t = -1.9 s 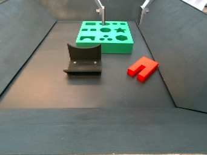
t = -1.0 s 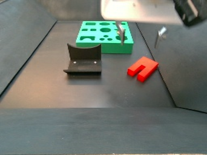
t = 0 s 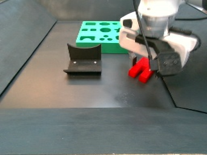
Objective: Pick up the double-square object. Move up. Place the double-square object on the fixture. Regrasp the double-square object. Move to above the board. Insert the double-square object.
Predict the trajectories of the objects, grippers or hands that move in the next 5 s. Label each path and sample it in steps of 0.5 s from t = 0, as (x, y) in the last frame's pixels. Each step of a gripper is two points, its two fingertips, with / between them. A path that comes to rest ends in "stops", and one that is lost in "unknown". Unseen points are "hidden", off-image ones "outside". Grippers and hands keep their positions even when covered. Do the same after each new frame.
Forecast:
red double-square block: (144, 69) (145, 70) (144, 70) (143, 70) (143, 63) (146, 51) (150, 38) (142, 26) (135, 14) (123, 9) (111, 12)
gripper: (134, 66)/(155, 76) (133, 69)/(154, 79) (138, 71)/(147, 76) (137, 70)/(146, 74) (137, 65)/(146, 70) (139, 55)/(150, 59) (143, 40)/(154, 44) (148, 23)/(161, 26) (130, 14)/(143, 16) (115, 11)/(127, 13) (104, 11)/(116, 13)

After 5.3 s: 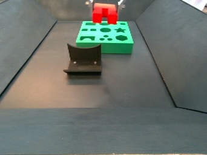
red double-square block: (105, 13) (95, 15) (83, 16) (84, 35) (84, 50) (84, 54) stops
gripper: (98, 16)/(110, 17) (88, 20)/(101, 20) (78, 20)/(91, 20) (78, 36)/(90, 36) (79, 55)/(89, 55) (78, 60)/(88, 60) (70, 55)/(94, 54) (66, 37)/(93, 37) (65, 19)/(93, 19) (68, 4)/(94, 4) (68, 6)/(95, 4)

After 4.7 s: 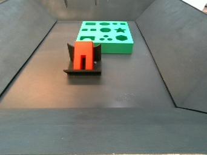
red double-square block: (83, 55) (83, 55) (83, 55) (83, 55) (83, 55) (83, 55) (83, 55) (83, 55) (83, 55) (84, 55) (83, 43)
gripper: (67, 5)/(94, 4) (67, 6)/(95, 4) (68, 6)/(96, 5) (68, 5)/(96, 4) (68, 4)/(97, 3) (68, 7)/(97, 5) (72, 29)/(98, 27) (73, 44)/(98, 43) (73, 53)/(97, 51) (80, 53)/(91, 53) (78, 42)/(89, 41)

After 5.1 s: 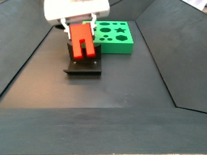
red double-square block: (82, 40) (78, 21) (74, 9) (70, 1) hidden hidden hidden hidden hidden hidden (94, 1)
gripper: (77, 40)/(89, 38) (72, 20)/(85, 18) outside outside outside outside outside outside outside outside outside

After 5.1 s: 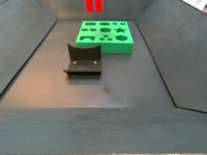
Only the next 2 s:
red double-square block: (94, 1) (92, 6) (90, 12) (88, 17) (86, 19)
gripper: outside (83, 4)/(92, 4) (81, 14)/(90, 14) (84, 16)/(92, 15) (82, 16)/(90, 15)

